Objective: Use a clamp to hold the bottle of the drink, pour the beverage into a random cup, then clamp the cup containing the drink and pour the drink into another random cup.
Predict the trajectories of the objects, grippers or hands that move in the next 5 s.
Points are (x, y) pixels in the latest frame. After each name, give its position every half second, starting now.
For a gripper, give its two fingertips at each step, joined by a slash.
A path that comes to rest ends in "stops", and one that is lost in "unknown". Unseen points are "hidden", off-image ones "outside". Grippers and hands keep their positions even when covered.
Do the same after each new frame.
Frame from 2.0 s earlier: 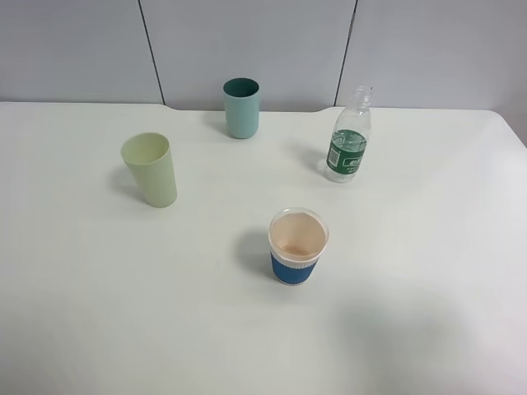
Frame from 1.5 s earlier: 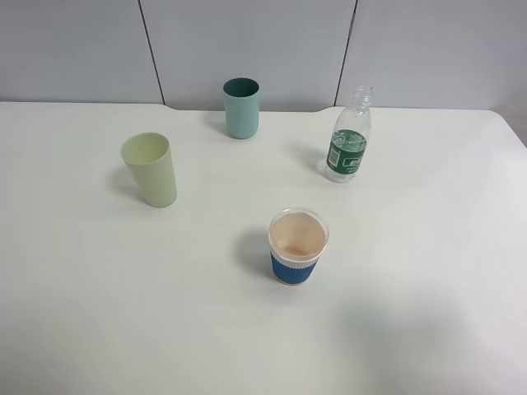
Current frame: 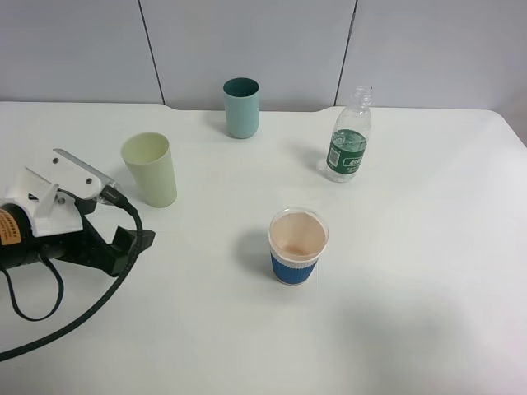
light green cup: (151, 170) (151, 170) (151, 170) (151, 170) (151, 170) (152, 170) (153, 167) (132, 155) (105, 141) (112, 133) (153, 134)
black robot gripper: (153, 235)/(109, 194) (170, 220)/(125, 186) (170, 203)/(124, 174) (177, 193)/(132, 166) (186, 186)/(140, 161) (193, 182)/(152, 160) (185, 178)/(154, 160) (167, 168)/(134, 149) (144, 156)/(106, 137) (150, 151)/(108, 127) (181, 158)/(139, 123)

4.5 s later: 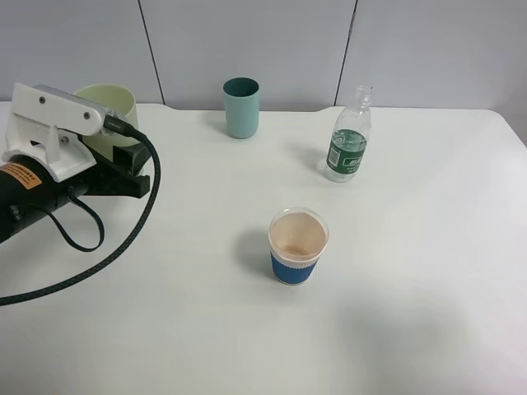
light green cup: (110, 132) (152, 134) (185, 148) (218, 163) (251, 177) (252, 176) (253, 175) (254, 174) (251, 163) (251, 152) (259, 146)
black robot gripper: (149, 151)/(107, 128) (180, 158)/(138, 123) (203, 174)/(166, 131) (227, 190)/(194, 138) (251, 206)/(222, 146) (248, 205)/(228, 143) (245, 204)/(233, 140) (242, 202)/(239, 138) (235, 193)/(235, 129) (230, 184)/(237, 120) (233, 176)/(246, 116)

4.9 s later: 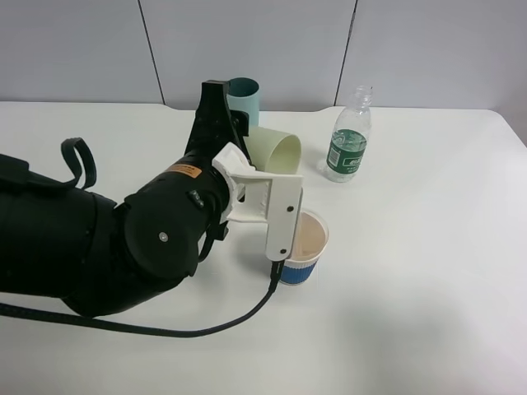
light green cup: (258, 147) (265, 142) (268, 138) (277, 130) (282, 126) (276, 135) (237, 136) (173, 127) (110, 118) (105, 137) (111, 166)
black robot gripper: (232, 178)/(245, 117) (236, 170)/(255, 109) (238, 161)/(264, 101) (246, 146)/(280, 89) (250, 140)/(289, 84) (255, 154)/(270, 97) (235, 158)/(224, 109) (192, 145)/(168, 110) (149, 132)/(111, 111) (142, 150)/(107, 131) (145, 178)/(114, 159)

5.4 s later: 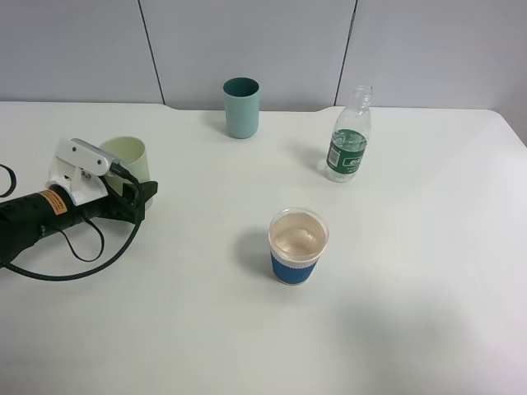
black robot gripper: (156, 186)/(127, 166) (158, 185)/(126, 165) (155, 181)/(110, 156) (126, 138)/(67, 112) outside outside outside outside outside outside outside

